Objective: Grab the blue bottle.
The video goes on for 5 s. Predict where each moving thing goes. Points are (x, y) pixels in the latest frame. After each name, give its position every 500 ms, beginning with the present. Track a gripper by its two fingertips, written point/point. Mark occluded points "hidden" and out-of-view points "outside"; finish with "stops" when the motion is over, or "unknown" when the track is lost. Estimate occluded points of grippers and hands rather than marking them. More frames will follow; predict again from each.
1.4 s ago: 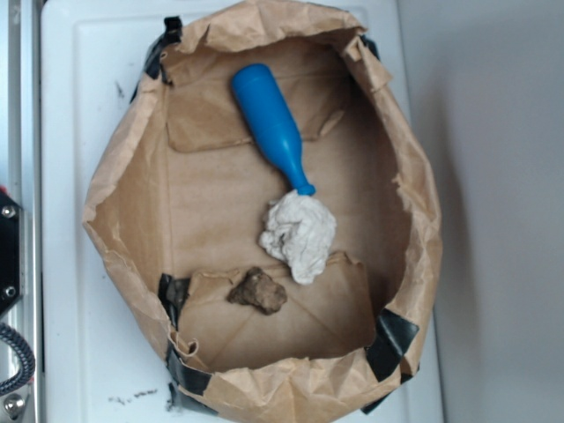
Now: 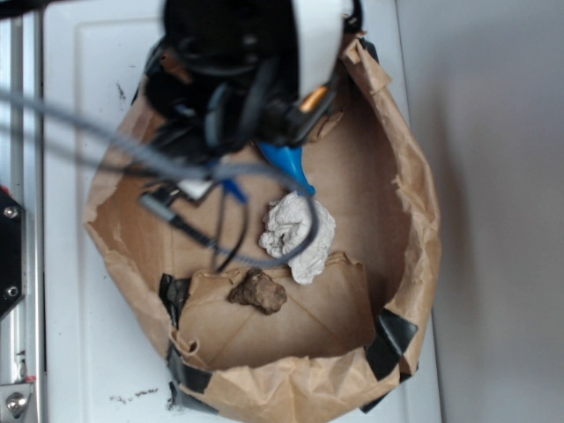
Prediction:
blue plastic bottle: (271, 126) (271, 126) (271, 126) (267, 142) (227, 176) (225, 192) stops
crumpled white paper: (299, 235) (299, 235) (299, 235) (300, 234) (308, 226) (313, 220) (319, 211) stops
brown paper bag: (264, 213) (264, 213) (266, 216) (275, 224) (276, 226) (274, 224) (271, 220) (266, 215) stops
black robot gripper: (220, 132)/(282, 72) (231, 118)/(287, 61) (256, 119)/(306, 65) (289, 136)/(338, 83) (280, 146)/(331, 95) (288, 134)/(340, 84) (267, 131)/(323, 75) (227, 146)/(289, 85) (250, 163)/(304, 106) (259, 176)/(309, 122) (271, 174)/(306, 113)

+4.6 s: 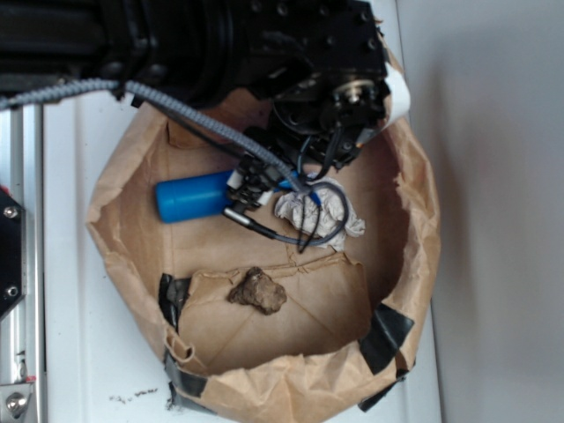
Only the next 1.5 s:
black robot gripper: (259, 178)/(308, 125) (274, 174)/(305, 110) (254, 201)/(273, 133) (226, 236)/(233, 165)

